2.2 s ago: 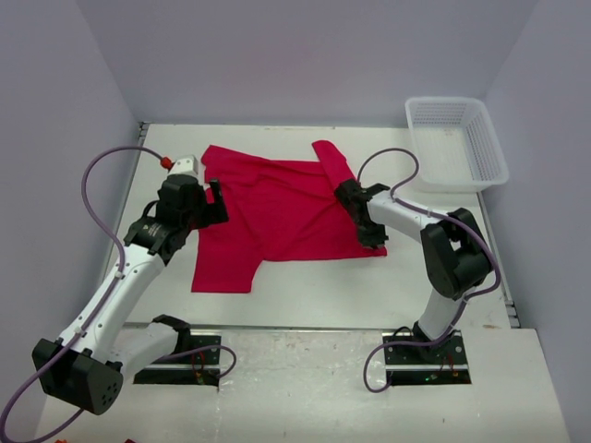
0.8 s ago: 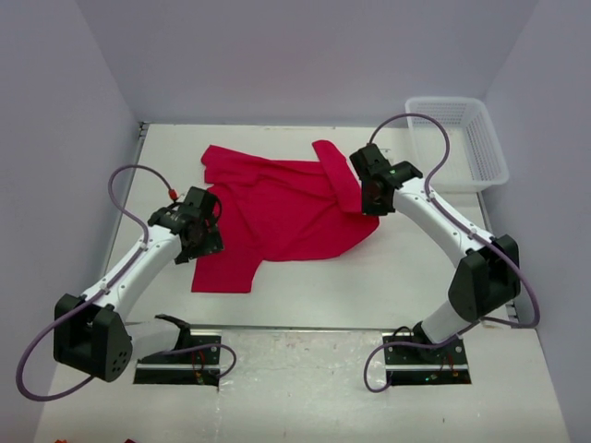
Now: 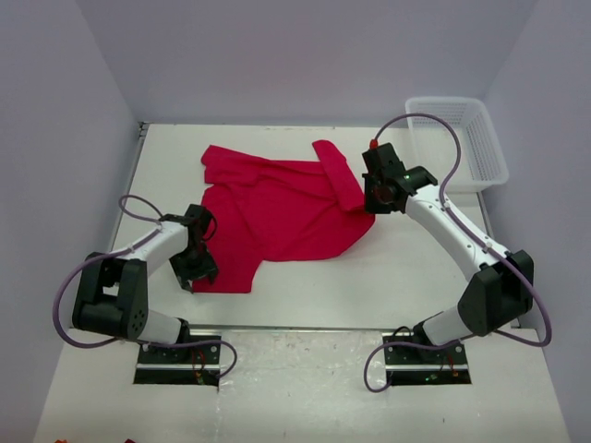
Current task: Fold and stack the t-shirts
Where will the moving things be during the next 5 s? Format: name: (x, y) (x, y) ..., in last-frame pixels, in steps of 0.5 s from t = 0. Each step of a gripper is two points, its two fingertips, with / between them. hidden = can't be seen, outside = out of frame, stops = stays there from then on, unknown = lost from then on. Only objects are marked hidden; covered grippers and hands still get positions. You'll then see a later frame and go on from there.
red t-shirt: (273, 213) (273, 213) (274, 212) (279, 195) (263, 191) (254, 188) (260, 183) (254, 166) (268, 234) (275, 231) (280, 199)
robot's left gripper: (195, 292)/(211, 284) (199, 291)/(211, 285) (209, 286)/(209, 286) (194, 222)/(194, 222) (150, 157)/(150, 157) (105, 102)/(105, 102) (127, 69)/(127, 69) (85, 83)/(85, 83) (48, 83)/(48, 83) (194, 72)/(194, 72) (218, 103)/(218, 103)
robot's right gripper: (372, 210)/(372, 210) (374, 208)/(374, 208) (374, 208)/(374, 208) (384, 195)/(384, 195) (404, 140)/(404, 140) (422, 118)/(422, 118) (433, 98)/(433, 98) (501, 121)/(501, 121) (533, 141)/(533, 141) (386, 114)/(386, 114) (387, 116)/(387, 116)

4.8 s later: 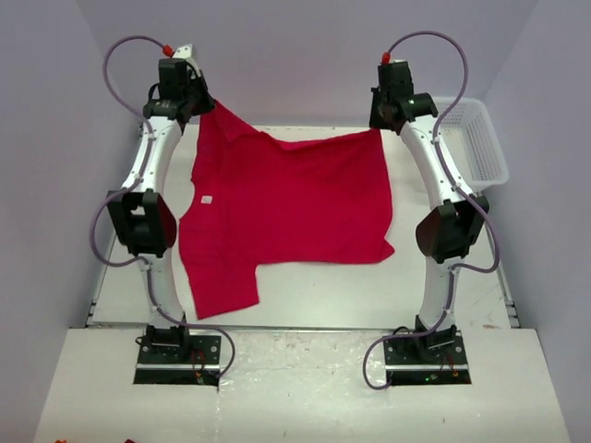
red t-shirt: (275, 208) (285, 188) (289, 183) (289, 183) (288, 180) (256, 177) (250, 230) (279, 251) (289, 233) (296, 224) (297, 229)
robot's left gripper: (214, 100)/(214, 100) (220, 104)/(220, 104) (232, 130)/(232, 130) (230, 138)/(230, 138) (226, 121)/(226, 121) (146, 61)/(146, 61) (67, 114)/(67, 114) (223, 142)/(223, 142) (225, 141)/(225, 141) (227, 142)/(227, 142) (233, 147)/(233, 147)
robot's right gripper: (379, 121)/(379, 121) (390, 117)/(390, 117) (391, 122)/(391, 122) (395, 130)/(395, 130) (395, 122)/(395, 122) (459, 95)/(459, 95) (483, 159)/(483, 159) (382, 158)/(382, 158) (380, 135)/(380, 135) (390, 133)/(390, 133) (394, 144)/(394, 144)

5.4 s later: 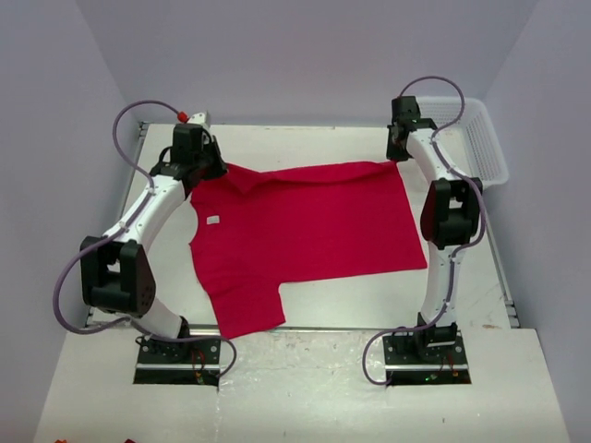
red t-shirt: (297, 234) (298, 238) (298, 239) (298, 239) (298, 239) (298, 239) (298, 239) (293, 238) (282, 235) (277, 234) (277, 234)
robot's left gripper: (227, 167)/(227, 167) (230, 185)/(230, 185) (219, 203)/(238, 197) (233, 155)/(234, 155) (223, 187)/(223, 187) (218, 195)/(218, 195) (211, 205)/(211, 205) (206, 208)/(206, 208) (189, 198)/(189, 198) (182, 178)/(183, 178) (198, 180)/(198, 180)
robot's right gripper: (398, 159)/(398, 159) (403, 162)/(403, 162) (392, 170)/(413, 174) (396, 135)/(400, 136) (374, 164)/(374, 164) (372, 163)/(372, 163) (360, 166)/(360, 166) (357, 167)/(357, 167) (356, 168)/(356, 168) (310, 168)/(326, 167) (239, 207)/(239, 207)

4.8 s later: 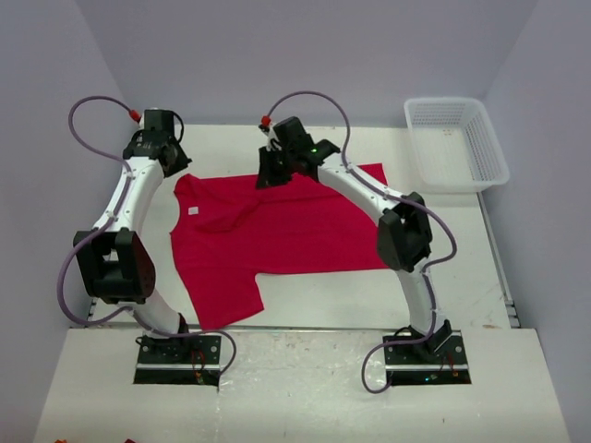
robot's left gripper: (181, 168)/(182, 167) (202, 185)/(202, 185) (207, 190)/(207, 190) (217, 202)/(222, 200) (202, 223)/(216, 217) (195, 228)/(208, 219) (197, 227)/(207, 220) (204, 201)/(204, 201) (202, 185)/(202, 185) (197, 186)/(197, 186) (185, 191)/(203, 176)
robot's right gripper: (257, 186)/(257, 186) (231, 214)/(235, 214) (233, 225)/(235, 225) (245, 223)/(254, 223) (306, 154)/(317, 155) (329, 157)/(340, 157) (332, 165)/(343, 165) (320, 172)/(330, 172) (262, 188)/(272, 187) (256, 190)/(259, 190) (249, 211)/(250, 211)

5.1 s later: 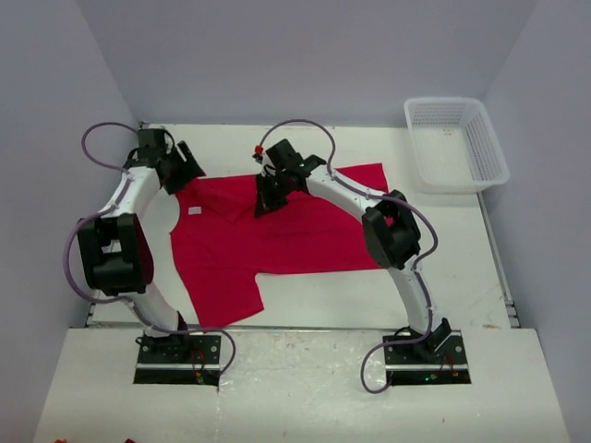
robot's left gripper: (189, 187)/(205, 174) (234, 222)/(243, 219) (230, 224)/(238, 223) (230, 214)/(237, 214) (232, 215)/(240, 215) (236, 217)/(241, 217) stops
robot's right gripper: (255, 215)/(255, 215) (321, 192)/(324, 192) (340, 178)/(343, 178) (344, 183)/(346, 183) (347, 183)/(350, 183) (348, 181)/(350, 181) (346, 183)/(349, 183) stops

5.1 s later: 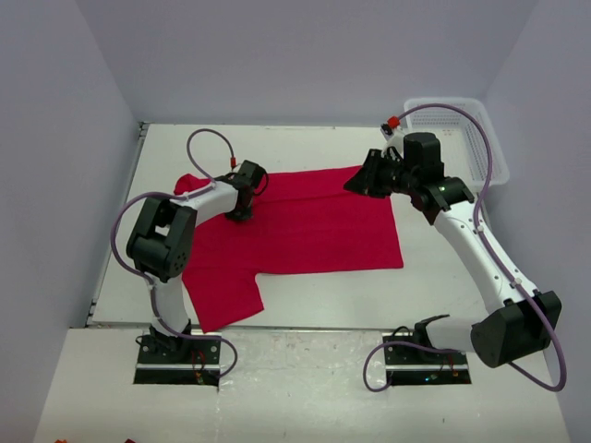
robot's left gripper: (236, 219)/(237, 219) (235, 219)/(235, 219) (244, 224)/(244, 224) (255, 234)/(255, 234) (247, 230)/(251, 230) (204, 190)/(220, 183) (207, 225)/(217, 220) (201, 230)/(211, 224) (199, 232)/(209, 226) (207, 232)/(211, 229) (215, 201)/(215, 201)
robot's right gripper: (345, 185)/(348, 185) (345, 185)/(348, 185) (345, 185)/(348, 186) (346, 184)/(349, 185) (346, 189)/(348, 190) (346, 190)/(348, 190) (345, 197)/(347, 197) stops

